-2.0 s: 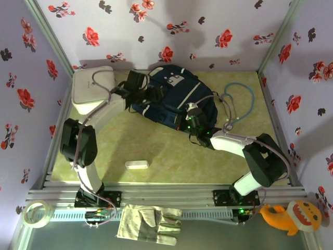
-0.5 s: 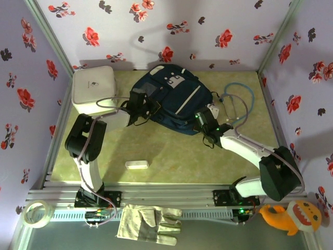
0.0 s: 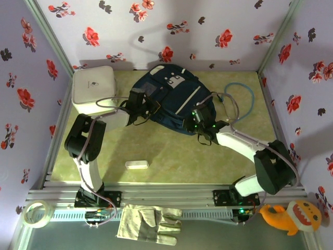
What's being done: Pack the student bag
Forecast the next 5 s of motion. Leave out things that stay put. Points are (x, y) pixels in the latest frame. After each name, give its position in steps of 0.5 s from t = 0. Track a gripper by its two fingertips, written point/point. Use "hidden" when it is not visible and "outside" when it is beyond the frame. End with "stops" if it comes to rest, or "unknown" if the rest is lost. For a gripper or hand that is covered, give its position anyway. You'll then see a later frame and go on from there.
navy blue backpack: (174, 98) (174, 98) (174, 99) (175, 100) (174, 100) (173, 101) (161, 98) (158, 98) (158, 99) (158, 99) (163, 101)
robot's left gripper: (158, 106)/(159, 106) (159, 106)/(159, 105) (159, 104)/(159, 104) (159, 105)/(159, 104) (155, 107)/(156, 107) (148, 108)/(153, 103) (138, 116)/(144, 110) (141, 120)/(143, 114) (144, 116)/(144, 116) (145, 117)/(145, 117) (136, 112)/(140, 109)
robot's right gripper: (186, 123)/(191, 124) (179, 124)/(187, 125) (183, 124)/(189, 125) (189, 124)/(189, 124) (196, 122)/(197, 122) (192, 122)/(192, 122) (165, 121)/(165, 120) (156, 120)/(156, 120) (158, 121)/(158, 121) (181, 116)/(181, 116) (168, 126)/(168, 126)

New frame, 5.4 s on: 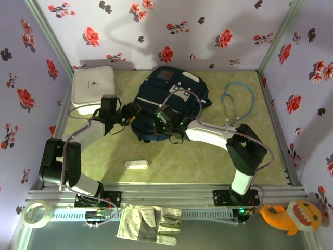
navy blue backpack: (168, 103) (168, 103) (168, 103) (167, 103) (164, 103) stops
robot's left gripper: (135, 116)/(140, 109) (144, 120)/(146, 114) (144, 115)/(144, 115) (143, 115)/(143, 115) (141, 116)/(141, 116) (137, 115)/(137, 115) stops
robot's right gripper: (157, 127)/(157, 127) (156, 126)/(156, 126) (160, 125)/(160, 125) (179, 123)/(179, 123) (186, 116)/(186, 116) (192, 113)/(201, 113) (171, 109)/(183, 110) (163, 110)/(176, 111) (161, 123)/(172, 123) (169, 121)/(175, 119) (169, 122)/(173, 121)

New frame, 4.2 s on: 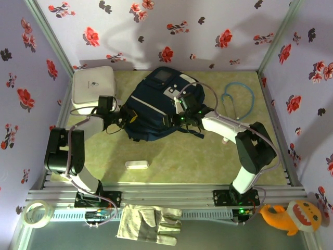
navy blue backpack: (162, 104) (163, 104) (163, 104) (164, 104) (166, 104) (166, 104) (166, 104) (167, 104) (167, 104) (168, 104) (172, 104)
robot's left gripper: (136, 116)/(136, 116) (137, 115)/(137, 115) (137, 114)/(137, 114) (140, 116)/(140, 116) (143, 118)/(143, 117) (135, 118)/(141, 113) (152, 124)/(159, 123) (157, 128)/(160, 128) (158, 126)/(159, 126) (156, 123)/(156, 123) (147, 118)/(147, 118)
robot's right gripper: (166, 121)/(175, 120) (169, 121)/(175, 120) (171, 122)/(172, 122) (165, 128)/(165, 127) (158, 127)/(159, 126) (164, 121)/(172, 124) (176, 116)/(182, 120) (173, 114)/(178, 118) (172, 115)/(177, 118) (176, 116)/(176, 116) (189, 111)/(190, 111)

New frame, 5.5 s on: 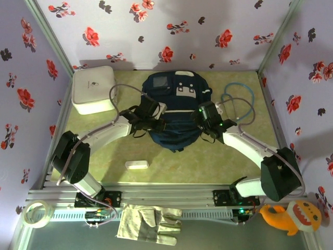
small white rectangular case: (137, 165) (137, 165) (137, 165) (137, 165) (137, 165) (137, 165) (137, 165) (137, 165) (139, 161) (148, 146) (155, 134)
robot's left gripper: (163, 126)/(163, 126) (169, 129)/(169, 129) (166, 127)/(166, 127) (154, 118)/(154, 118) (151, 110)/(155, 111) (119, 106)/(131, 103) (98, 118)/(113, 109) (95, 118)/(111, 108) (95, 118)/(111, 108) (95, 118)/(111, 108) (120, 114)/(136, 109)
robot's right gripper: (195, 116)/(202, 122) (193, 118)/(196, 123) (197, 117)/(197, 117) (197, 112)/(197, 112) (196, 109)/(199, 111) (166, 112)/(182, 113) (133, 157)/(144, 144) (134, 165)/(142, 151) (138, 163)/(143, 154) (144, 150)/(147, 146) (167, 116)/(172, 115)

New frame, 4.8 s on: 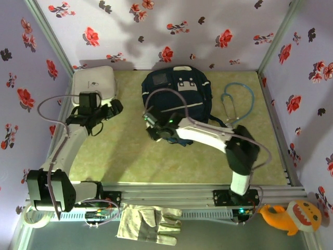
small white rectangular case: (155, 134) hidden hidden (215, 120) (213, 118) (208, 115) (205, 113) hidden hidden hidden hidden
robot's left gripper: (104, 115)/(119, 106) (152, 108)/(167, 114) (178, 116)/(185, 127) (179, 111)/(183, 117) (180, 111)/(182, 113) (183, 109)/(183, 109) (185, 95)/(185, 95) (179, 86)/(179, 87) (177, 87)/(179, 88) (149, 92)/(159, 91) (153, 104)/(159, 102)
robot's right gripper: (153, 132)/(157, 130) (202, 111)/(207, 113) (215, 115)/(220, 118) (216, 116)/(221, 119) (211, 116)/(216, 118) (207, 114)/(211, 117) (202, 108)/(205, 113) (186, 91)/(189, 98) (193, 93)/(196, 99) (201, 105)/(207, 115) (197, 113)/(202, 119)

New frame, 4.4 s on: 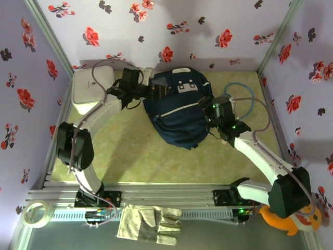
navy blue backpack: (178, 106) (178, 105) (178, 104) (179, 102) (181, 101) (183, 101) stops
robot's left gripper: (154, 89)/(165, 90) (152, 102)/(159, 100) (157, 104)/(160, 103) (161, 102)/(161, 102) (165, 103)/(165, 103) (170, 105)/(170, 105) stops
robot's right gripper: (202, 102)/(207, 112) (197, 113)/(203, 119) (197, 114)/(201, 118) (200, 106)/(203, 109) (189, 105)/(198, 109) (171, 122)/(177, 124) (175, 119)/(180, 121) (174, 119)/(178, 121) (178, 122)/(179, 122) (191, 126)/(191, 126) (191, 125)/(193, 125)

